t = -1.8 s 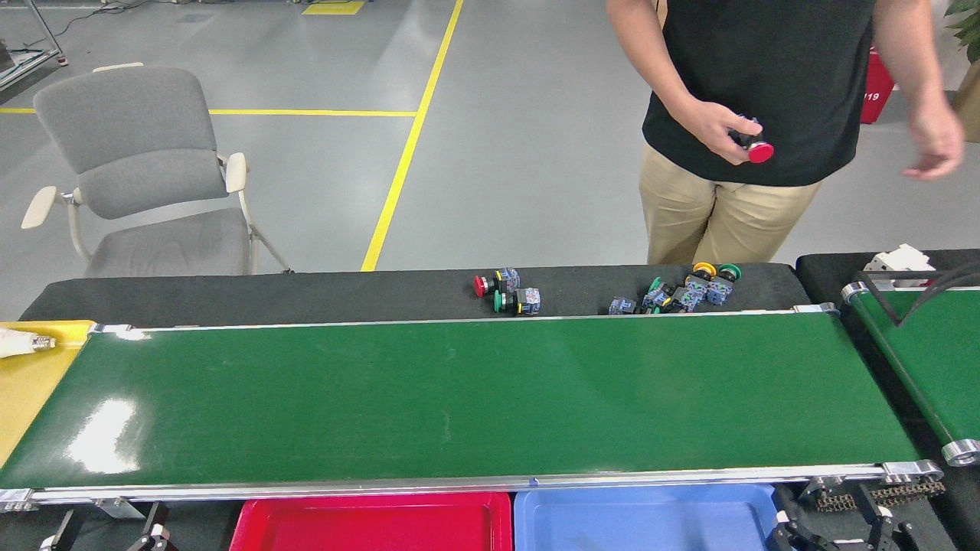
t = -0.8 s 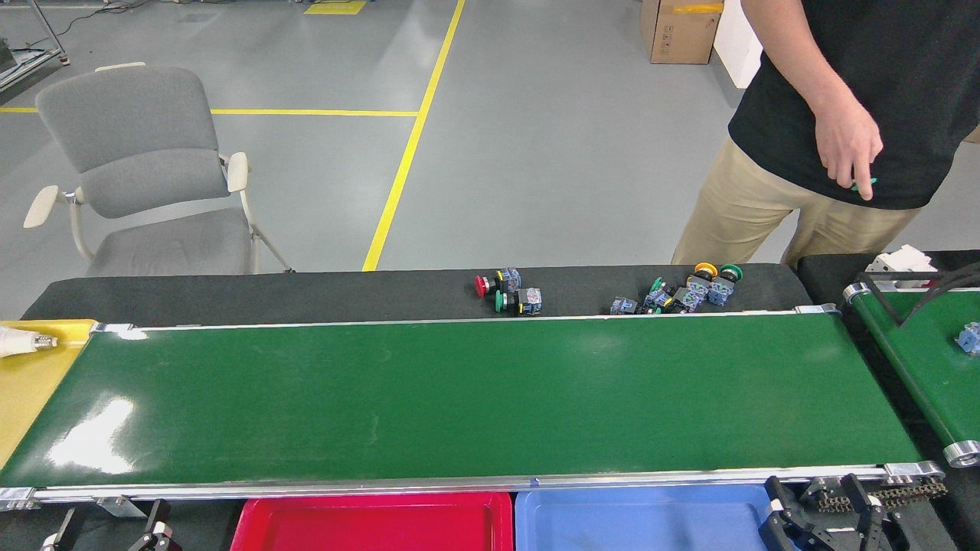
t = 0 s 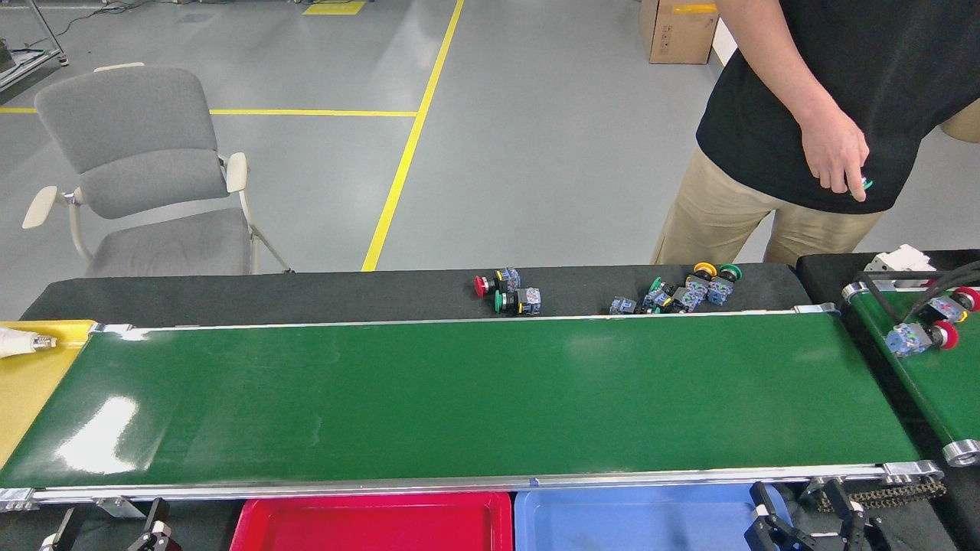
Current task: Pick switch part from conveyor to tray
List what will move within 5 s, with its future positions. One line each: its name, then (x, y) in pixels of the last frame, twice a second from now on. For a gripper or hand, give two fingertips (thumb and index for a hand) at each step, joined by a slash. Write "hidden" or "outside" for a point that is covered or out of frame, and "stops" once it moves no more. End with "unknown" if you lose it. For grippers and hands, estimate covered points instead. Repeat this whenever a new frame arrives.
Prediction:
red push-button switch: (920, 338) (837, 339) (775, 332) (749, 335) (725, 339) (710, 337) (583, 402) (418, 517) hidden hidden hidden
red push-button switch: (952, 306) (922, 317) (898, 331) (842, 336) (784, 323) (771, 327) (737, 325) (702, 325) (665, 323) (638, 325) (616, 326)
red mushroom-head switch: hidden hidden (952, 337) (924, 347) (892, 356) (824, 354) (792, 356) (754, 355) (715, 352) (689, 354) (671, 355)
red push-button switch: hidden hidden hidden (970, 334) (954, 346) (929, 360) (868, 372) (824, 380) (783, 377) (754, 378) (732, 380)
white circuit breaker: (899, 265) (895, 262) (899, 262) hidden hidden hidden (961, 365) (925, 371) (881, 378) (857, 392) (832, 396)
yellow push-button switch: (698, 283) (692, 282) (694, 282) (699, 284) (709, 287) (795, 281) (952, 245) hidden (968, 361) (945, 373) (876, 402)
green push-button switch: (723, 283) (717, 282) (718, 282) (723, 284) (733, 288) (814, 280) (968, 236) hidden hidden (974, 343) (957, 362)
green push-button switch: (857, 176) (886, 183) (915, 198) (943, 218) (926, 234) (929, 236) hidden hidden hidden hidden hidden
green push-button switch: (658, 295) (654, 294) (656, 294) (661, 296) (669, 298) (689, 300) (694, 299) (692, 301) (707, 295) (756, 279) hidden
red mushroom-head switch: (628, 306) (623, 305) (625, 305) (629, 307) (636, 308) (648, 309) (648, 310) (645, 310) (680, 296) (784, 269) hidden
red mushroom-head switch: (496, 282) (492, 282) (493, 282) (498, 282) (506, 282) (519, 282) (519, 282) (515, 282) (509, 282) (515, 282) (522, 282)
green push-button switch: (518, 302) (513, 302) (514, 302) (519, 302) (527, 302) (539, 302) (539, 302) (535, 302) (529, 302) (535, 302) (542, 302)
human hand on the left: (865, 158)/(861, 199) (884, 184)/(897, 222) (888, 233)/(911, 251) outside (742, 249)/(712, 272) (829, 265)/(808, 296) (951, 214)/(943, 251) (828, 249)/(816, 268) (717, 275)/(707, 296) (778, 249)/(753, 282) outside
human hand on the right: outside (924, 195)/(937, 211) (905, 180)/(913, 205) (927, 206)/(941, 230) (911, 234)/(936, 252) (920, 231)/(945, 251) outside outside (887, 218)/(891, 232) (869, 219)/(870, 231) (955, 228)/(954, 240)
robot's left gripper: (85, 512)/(163, 504) (85, 513)/(163, 505) (87, 515)/(164, 507) (87, 514)/(165, 506) (92, 511)/(169, 504) (121, 489)/(195, 486) (119, 490)/(193, 487) (121, 483)/(195, 479) (121, 480)/(195, 477) (133, 476)/(205, 474) (133, 468)/(205, 466)
robot's right gripper: (830, 486)/(760, 487) (828, 480)/(759, 481) (829, 446)/(760, 444) (789, 370)/(727, 367) (771, 357)/(711, 356) (713, 343)/(706, 344) (591, 364)/(589, 365) (445, 470)/(408, 538) (761, 455)/(691, 453) (713, 371)/(650, 368) (688, 355)/(665, 354)

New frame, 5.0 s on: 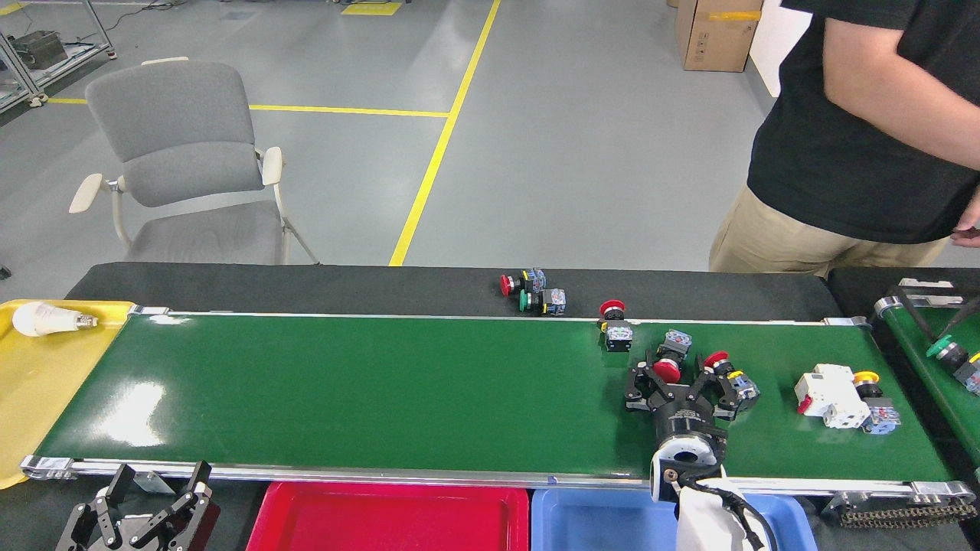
red push-button switch: (616, 326) (589, 326) (555, 325) (506, 324) (460, 324) (427, 325) (404, 326) (427, 393) hidden hidden hidden
red mushroom-head switch: (671, 355) (578, 410) (430, 513) (398, 548) hidden (383, 549) (388, 548) hidden (404, 549) stops
red push-button switch: (732, 380) (705, 379) (665, 380) (613, 375) (564, 372) (528, 372) (498, 373) (481, 375) (448, 377) (413, 378) (379, 377)
white circuit breaker: (831, 396) (801, 398) (763, 396) (708, 387) (658, 379) (626, 372) (606, 370) (631, 387) hidden hidden hidden
yellow push-button switch: (874, 403) (844, 404) (806, 403) (750, 392) (699, 384) (670, 379) (653, 364) (634, 359) (603, 361) (570, 362) (537, 361)
green push-button switch: (957, 363) (914, 379) (841, 390) (787, 380) (735, 372) (700, 370) (689, 368) (684, 374) (653, 376) (618, 376) (583, 375)
green push-button switch: hidden hidden (961, 344) (913, 346) (845, 350) (808, 366) (781, 370) (768, 380) (738, 384) (704, 383) (669, 382)
green push-button switch: hidden hidden hidden hidden (905, 317) (880, 328) (834, 339) (822, 342) (795, 346) (762, 345) (729, 344)
red mushroom-head switch: hidden hidden hidden hidden (954, 324) (935, 336) (899, 356) (873, 399) (843, 405) (807, 403) (771, 403)
green push-button switch: hidden hidden hidden hidden hidden (950, 322) (921, 333) (909, 371) (871, 390) (836, 389) (800, 389)
red mushroom-head switch: (522, 282) (527, 282) (525, 283) (507, 283) (543, 277) (763, 237) hidden hidden (968, 363) (948, 367) (880, 387)
green push-button switch: (542, 302) (547, 302) (545, 302) (526, 302) (560, 290) (778, 234) hidden hidden (978, 318) (971, 319) (948, 327)
white circuit breaker: hidden hidden hidden hidden hidden (934, 193) hidden hidden hidden hidden (972, 341)
human hand on the left: outside outside (839, 226)/(822, 244) (713, 247)/(706, 267) (572, 272)/(578, 294) (813, 219)/(795, 247) (941, 249)/(942, 271) (869, 231)/(841, 245) (831, 255)/(831, 269) (814, 258)/(830, 273) (806, 259)/(824, 272)
human hand on the right: (957, 228)/(955, 240) outside outside outside (856, 248)/(910, 252) (914, 179)/(952, 205) outside outside outside outside outside
robot's left gripper: (133, 468)/(205, 465) (131, 467)/(202, 464) (146, 437)/(219, 440) (393, 375)/(455, 394) (426, 341)/(484, 353) (399, 328)/(454, 331) (393, 324)/(403, 324) (420, 331)/(426, 332) (405, 540)/outside (186, 487)/(258, 487) (280, 430)/(345, 439)
robot's right gripper: (687, 356)/(666, 354) (596, 356)/(593, 357) (465, 484)/outside (715, 471)/(647, 473) (636, 398)/(574, 411) (648, 389)/(587, 398) (643, 366)/(584, 374) (603, 352)/(600, 353) (763, 503)/(701, 527) (777, 474)/(708, 480) (642, 378)/(581, 391)

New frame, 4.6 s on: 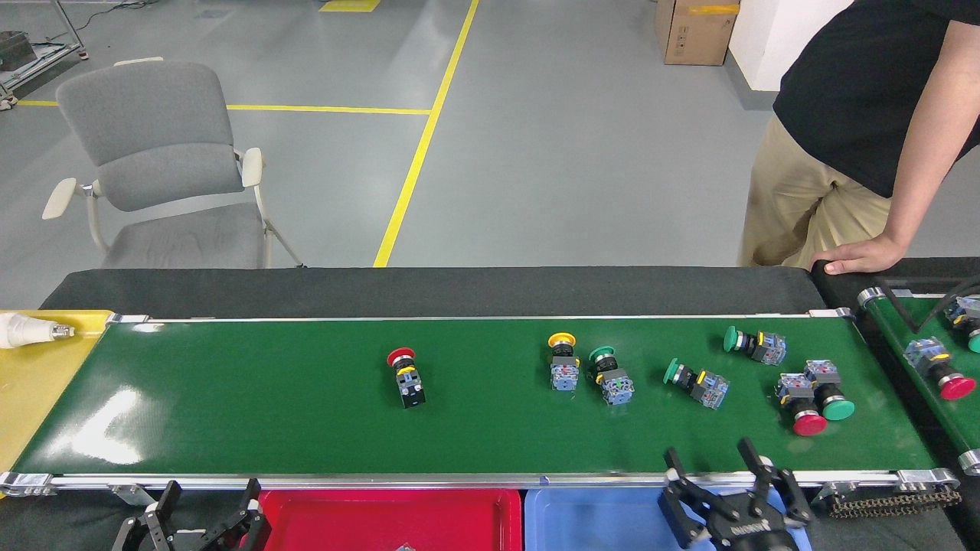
red push-button switch: (406, 378) (372, 377) (342, 374) (320, 372) (363, 426) (407, 510) (402, 510) stops
yellow push-button switch: (563, 361) (530, 361) (498, 355) (474, 354) (439, 355) (415, 354) (381, 354) (348, 353) (317, 351) (305, 356) (337, 385)
green push-button switch: (611, 376) (576, 375) (543, 374) (521, 375) (456, 492) (479, 544) stops
green push-button switch: (697, 383) (662, 381) (627, 383) (600, 381) (563, 381) (539, 384) (503, 383) (467, 382) (433, 380) (400, 380) (370, 380)
green push-button switch: (755, 344) (721, 344) (690, 344) (664, 344) (631, 346) (610, 347) (574, 347) (539, 344) (508, 336) (478, 331) (448, 331)
red mushroom-head switch: (799, 403) (763, 403) (728, 403) (699, 403) (663, 404) (639, 409) (600, 407) (566, 395) (538, 366) (508, 350) (477, 349)
green push-button switch: (828, 389) (792, 389) (757, 390) (730, 390) (694, 390) (669, 395) (632, 393) (596, 390) (564, 385) (538, 391) (473, 481)
red mushroom-head switch: (940, 369) (863, 392) (826, 395) (799, 396) (764, 396) (741, 402) (703, 401) (665, 398) (630, 384) (598, 373) (566, 373)
green push-button switch: (968, 320) (943, 329) (928, 349) (898, 357) (855, 364) (839, 372) (803, 370) (766, 368) (731, 366) (697, 365) (666, 366)
white circuit breaker: hidden (972, 341) (966, 359) (955, 377) (883, 385) (858, 396) (817, 395) (778, 392) (740, 389) (704, 388) (670, 389)
human hand on the left: (813, 257)/(828, 271) (804, 260)/(823, 272) (808, 262)/(828, 274) (813, 265)/(833, 275) (813, 265)/(831, 274) (830, 269)/(850, 282) (826, 268)/(845, 279) stops
robot's left gripper: (182, 487)/(255, 486) (290, 418)/(352, 426) (318, 390)/(376, 398) (336, 368)/(339, 368) (359, 425)/(361, 425) (352, 497)/(406, 541) (183, 491)/(258, 494) (308, 386)/(367, 396) (284, 350)/(340, 352) (288, 349)/(303, 349) (333, 387)/(370, 404)
robot's right gripper: (744, 446)/(676, 455) (626, 376)/(566, 388) (559, 362)/(510, 375) (524, 369)/(518, 371) (484, 457)/(431, 509) (580, 456)/(519, 489) (746, 455)/(675, 452) (619, 410)/(556, 419) (595, 373)/(537, 381) (540, 371)/(530, 373) (490, 465)/(431, 512)

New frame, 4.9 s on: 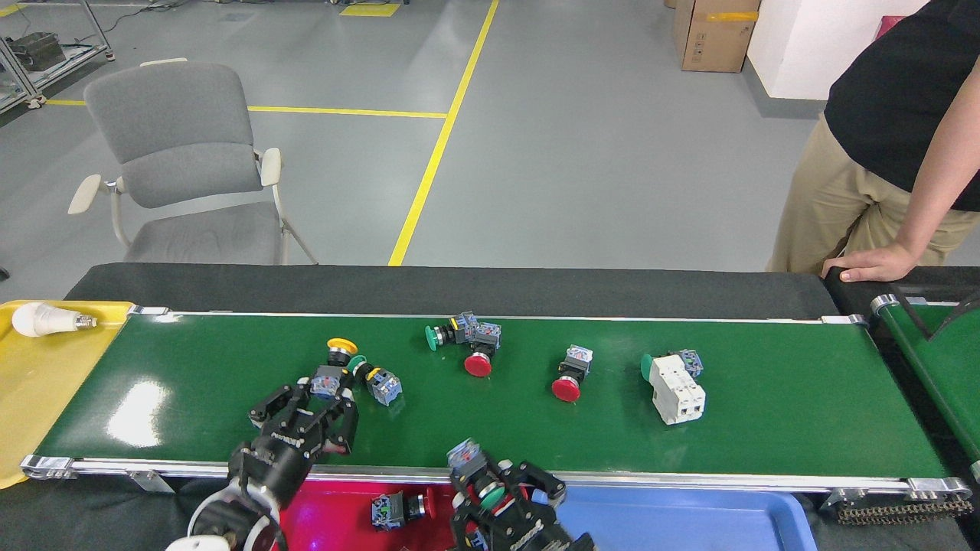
red push-button switch: (400, 508) (394, 509) (392, 510) (395, 508) (396, 506) (394, 507) (391, 511) (382, 514) (368, 520) (351, 526) (359, 521)
yellow push-button switch: (334, 369) (356, 486) (366, 539) (368, 537) (368, 536) (367, 537) (364, 540) (354, 542) (341, 546) stops
green push-button switch: (475, 542) (478, 544) (479, 545) (481, 543) (482, 542) (480, 543) (480, 545) (473, 545) (461, 545) stops
green push-button switch: (375, 380) (336, 382) (301, 383) (272, 381) (237, 379) (261, 426) hidden hidden hidden hidden hidden
green push-button switch: (453, 331) (417, 332) (385, 333) (358, 332) (329, 331) (296, 331) (258, 333) (213, 340) (159, 351) (99, 370) (83, 364)
red mushroom-head switch: (482, 349) (447, 350) (414, 350) (386, 350) (356, 349) (322, 350) (285, 351) (240, 357) (188, 367) (135, 384) (168, 367)
green push-button switch: (478, 474) (446, 522) (432, 543) (434, 542) (434, 540) (434, 540) (436, 543) (429, 544) (416, 546) (402, 547) (410, 545)
red mushroom-head switch: (571, 373) (534, 373) (500, 373) (471, 373) (440, 371) (405, 372) (367, 373) (322, 379) (270, 388) (213, 402) (220, 395)
green push-button switch: (671, 366) (635, 366) (601, 366) (571, 366) (542, 364) (511, 363) (474, 364) (430, 366) (379, 371) (324, 381) (302, 380)
white circuit breaker: (675, 389) (636, 389) (600, 389) (567, 387) (548, 383) (585, 427) (675, 519) (693, 534) (685, 532) (666, 526) (675, 526)
human hand on the left: (822, 268)/(842, 277) (819, 267)/(839, 276) (816, 266)/(836, 275) (819, 267)/(838, 276) (819, 267)/(838, 276) (816, 266)/(835, 275) (814, 265)/(834, 274) (799, 260)/(818, 269) (775, 252)/(794, 261) (744, 243)/(762, 252) (754, 246)/(772, 255)
robot's left gripper: (330, 371)/(346, 375) (343, 473)/(398, 513) (177, 473)/(251, 471) (235, 390)/(299, 391) (216, 378)/(257, 373) (231, 381)/(238, 380) (332, 484)/(386, 524) (179, 404)/(243, 417) (164, 356)/(224, 360) (116, 389)/(153, 386) (144, 379)/(154, 379)
robot's right gripper: (508, 448)/(452, 486) (493, 480)/(433, 532) (732, 483)/(661, 481) (628, 408)/(563, 424) (540, 376)/(535, 377) (573, 408)/(566, 411) (697, 484)/(642, 524) (771, 465)/(702, 463) (778, 481)/(709, 479) (744, 467)/(677, 474) (745, 466)/(679, 474)

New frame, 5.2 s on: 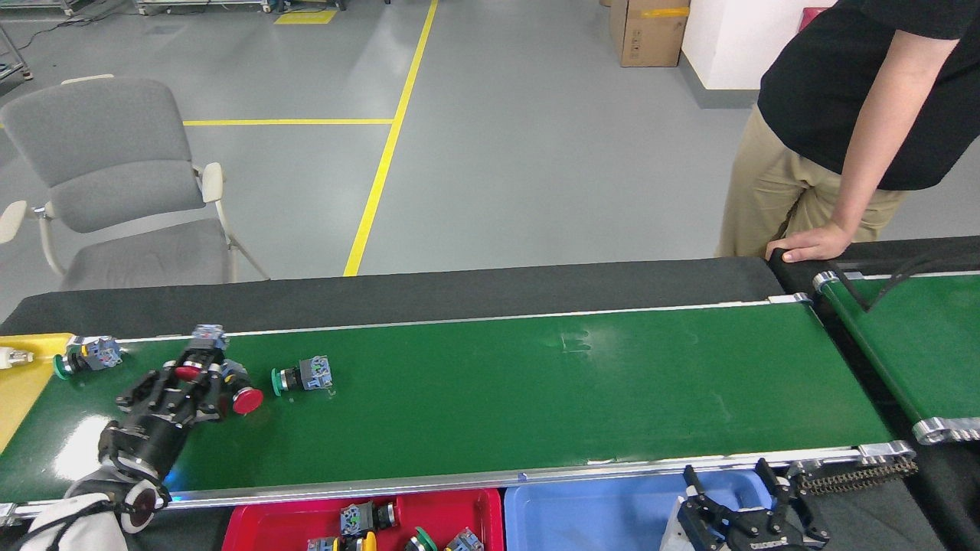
green push-button switch: (461, 543) (477, 546) (479, 548) (480, 548) (463, 548) (456, 549) (460, 548) (465, 548) (469, 548) stops
green push-button switch: (87, 357) (83, 342) (51, 337) (61, 355) (24, 378) (11, 381) (18, 379) (26, 377) (34, 372) (43, 365) (41, 366)
red mushroom-head switch: (198, 354) (451, 514) (474, 519) (474, 519) (453, 520) (445, 520) (450, 519) (455, 519) (460, 519) stops
red mushroom-head switch: (236, 387) (231, 371) (200, 372) (170, 371) (102, 392) (54, 402) (81, 391) (255, 464) (373, 534) (390, 539) (389, 539)
green push-button switch: (302, 376) (289, 368) (256, 369) (226, 369) (162, 384) (117, 386) (120, 370) (132, 351) (115, 345) (94, 341) (73, 343)
white circuit breaker: (684, 528) (703, 527) (706, 527) (707, 526) (684, 517) (677, 513) (681, 515) (688, 518) (693, 521) (700, 523) (701, 523)
human hand on the left: (767, 249)/(786, 259) (801, 260)/(819, 269) (804, 259)/(827, 271) (708, 176)/(694, 182) (564, 152)/(556, 161) (460, 132)/(451, 138) (324, 190)/(332, 190) (284, 216)/(296, 222) (229, 214)/(226, 223) (178, 229)/(179, 239) (135, 249)/(144, 262)
human hand on the right: outside outside outside outside (704, 228)/(710, 240) (604, 229)/(610, 240) (513, 214)/(520, 223) (454, 208)/(463, 219) (404, 241)/(415, 253) (375, 244)/(386, 257) (345, 233)/(357, 243)
robot's left gripper: (211, 352)/(219, 353) (403, 487)/(455, 530) (186, 466)/(257, 462) (125, 405)/(194, 392) (68, 422)/(139, 403) (48, 406)/(89, 394) (69, 398)/(83, 394) (261, 464)/(289, 479) (252, 478)/(313, 508) (71, 517)/(153, 507) (75, 500)/(158, 494)
robot's right gripper: (762, 465)/(694, 470) (789, 471)/(718, 475) (807, 479)/(735, 482) (806, 471)/(733, 474) (798, 470)/(727, 476) (794, 450)/(723, 456) (786, 449)/(716, 456) (789, 448)/(718, 455) (788, 447)/(717, 454) (789, 445)/(718, 452) (804, 491)/(732, 496)

